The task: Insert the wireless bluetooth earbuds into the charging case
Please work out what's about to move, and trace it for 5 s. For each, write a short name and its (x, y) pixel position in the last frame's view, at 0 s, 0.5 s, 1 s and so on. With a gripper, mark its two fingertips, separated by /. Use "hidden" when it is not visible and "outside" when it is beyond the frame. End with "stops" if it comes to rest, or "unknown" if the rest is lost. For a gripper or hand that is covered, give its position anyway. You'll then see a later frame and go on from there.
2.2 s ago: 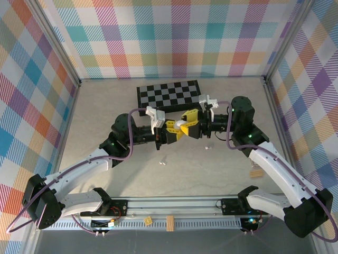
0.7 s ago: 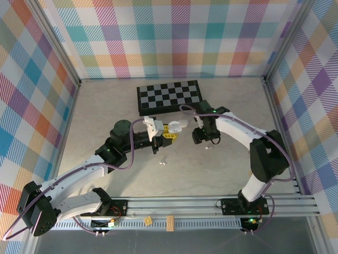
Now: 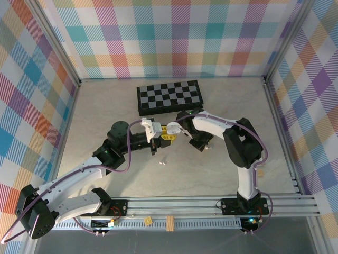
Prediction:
white earbud charging case: (173, 129) (173, 129) (173, 130) (173, 130) (173, 130) (173, 125) (176, 124) (178, 124) (180, 124) stops
white wireless earbud: (208, 148) (208, 148) (208, 148) (207, 148) (203, 145) hidden (184, 122) stops
robot's left gripper: (175, 132)/(176, 135) (175, 132)/(176, 135) (175, 134)/(176, 137) (174, 134)/(176, 137) (174, 134)/(175, 137) (175, 127)/(176, 130) (176, 126)/(178, 128) (180, 126)/(181, 129) (181, 126)/(183, 128) stops
robot's right gripper: (204, 148)/(208, 142) (205, 150)/(208, 145) (206, 151)/(209, 146) (207, 151)/(209, 148) (198, 143)/(200, 141) (193, 129)/(196, 127) (187, 122)/(189, 121) (184, 122)/(186, 121) stops

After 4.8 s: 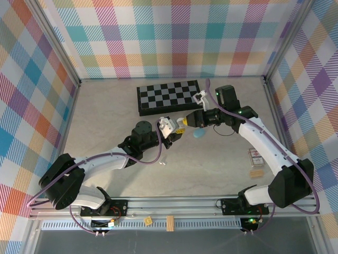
white earbud charging case: (181, 124) (181, 122) (183, 119) (183, 118) (184, 117) (185, 116) (185, 115) (186, 115) stops
white wireless earbud: (182, 123) (182, 122) (184, 119) (184, 118) (185, 117) stops
robot's left gripper: (182, 127)/(184, 129) (183, 125)/(185, 128) (185, 122)/(186, 124) (186, 122)/(188, 125) (187, 120)/(188, 122) (187, 120)/(189, 122) (188, 119)/(190, 122) stops
robot's right gripper: (184, 121)/(186, 121) (184, 121)/(186, 120) (186, 117)/(188, 116) (187, 114)/(189, 113) (187, 114)/(189, 113) (187, 115)/(188, 113) (187, 112)/(188, 110) (186, 112)/(188, 111) (188, 112)/(189, 111) (188, 113)/(190, 111) (189, 116)/(191, 114)

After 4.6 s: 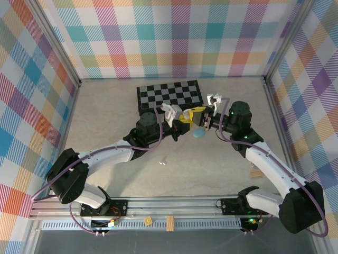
white earbud charging case: (188, 114) (188, 114) (188, 114) (185, 117) (180, 121) (176, 125) (174, 126) (173, 125) (172, 126) (172, 125) (172, 123)
white wireless earbud: (187, 115) (187, 115) (187, 115) (184, 118) (180, 123) (177, 127) (175, 127) (174, 126) hidden hidden (175, 123)
robot's left gripper: (191, 118)/(192, 120) (191, 120)/(192, 122) (191, 118)/(192, 120) (190, 116)/(192, 119) (182, 122)/(183, 124) (176, 127)/(178, 130) (176, 129)/(177, 132) (175, 128)/(177, 131) (175, 130)/(176, 133) (175, 129)/(176, 132) (175, 126)/(176, 129)
robot's right gripper: (188, 113)/(190, 111) (189, 116)/(191, 114) (189, 115)/(192, 112) (190, 115)/(194, 111) (187, 128)/(190, 120) (178, 132)/(180, 123) (175, 131)/(176, 123) (175, 131)/(176, 124) (174, 132)/(175, 128) (176, 128)/(176, 127) (178, 122)/(179, 121)

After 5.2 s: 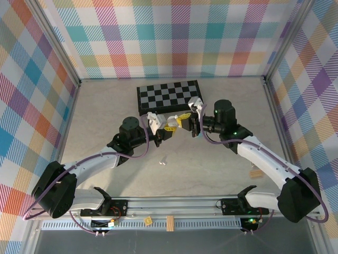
white earbud charging case: (172, 122) (166, 122) (164, 122) (163, 123) (163, 125) (163, 125) (165, 126) (171, 126) (180, 126) (192, 122) (192, 122)
white wireless earbud: (175, 122) hidden hidden (209, 157) (209, 157) (209, 157) (209, 156) hidden hidden (198, 124) (196, 123)
robot's left gripper: (174, 125)/(176, 128) (166, 125)/(167, 127) (165, 125)/(167, 127) (164, 125)/(166, 128) (164, 127)/(166, 130) (164, 128)/(166, 130) (165, 129)/(166, 131) (168, 128)/(169, 130) (182, 129)/(184, 132) (192, 125)/(194, 127) (192, 126)/(194, 128)
robot's right gripper: (178, 119)/(178, 119) (197, 130)/(198, 130) (208, 157)/(209, 157) (205, 151)/(215, 152) (207, 155)/(214, 156) (207, 156)/(212, 157) (207, 156)/(211, 157) (205, 141)/(209, 142) (202, 124)/(205, 124) (199, 119)/(202, 120) (196, 118)/(199, 118)

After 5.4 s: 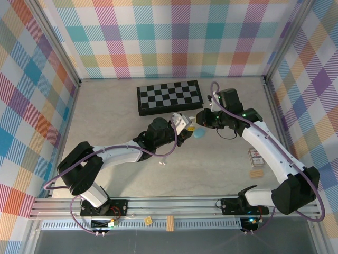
white earbud charging case: (192, 123) (192, 123) (192, 123) (173, 117) (154, 111) (133, 105) (113, 101) (112, 100) (113, 100) (113, 100) (115, 100)
white wireless earbud: (196, 124) (195, 124) (193, 124) (174, 118) (156, 112) (134, 106) (115, 101) (114, 101) (114, 101) (115, 101) (117, 101)
robot's left gripper: (192, 126)/(194, 128) (193, 126)/(194, 128) (193, 126)/(194, 128) (193, 127)/(195, 129) (174, 119)/(176, 121) (135, 108)/(137, 109) (114, 103)/(117, 103) (115, 103)/(117, 103) (116, 103)/(118, 103) stops
robot's right gripper: (196, 120)/(199, 120) (195, 120)/(198, 120) (193, 121)/(196, 121) (191, 122)/(200, 122) (194, 124)/(204, 124) (171, 142)/(181, 138) (160, 157)/(166, 149) (162, 162)/(167, 155) (159, 165)/(163, 159) (160, 165)/(163, 162) (163, 164)/(165, 162)

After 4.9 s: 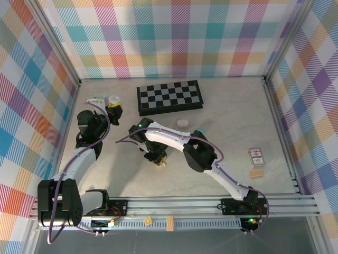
white earbud charging case: (114, 100) (124, 103) (151, 110) (165, 114) stops
white wireless earbud: (116, 101) (126, 104) (153, 111) (167, 115) hidden hidden hidden hidden hidden (169, 114) (168, 114)
white wireless earbud: (163, 163) (172, 153) hidden hidden hidden hidden hidden hidden hidden (165, 116) (165, 116)
robot's left gripper: (117, 103)/(120, 103) (127, 105)/(129, 106) (156, 114)/(158, 115) (168, 118)/(169, 121) stops
robot's right gripper: (161, 164)/(163, 162) (173, 146)/(175, 145) (178, 121)/(180, 120) (170, 114)/(172, 113) (166, 113)/(169, 112) (166, 113)/(168, 112) (167, 113)/(169, 112) (166, 115)/(169, 113) (165, 119)/(171, 115) (175, 113)/(184, 110) (171, 118)/(179, 115)

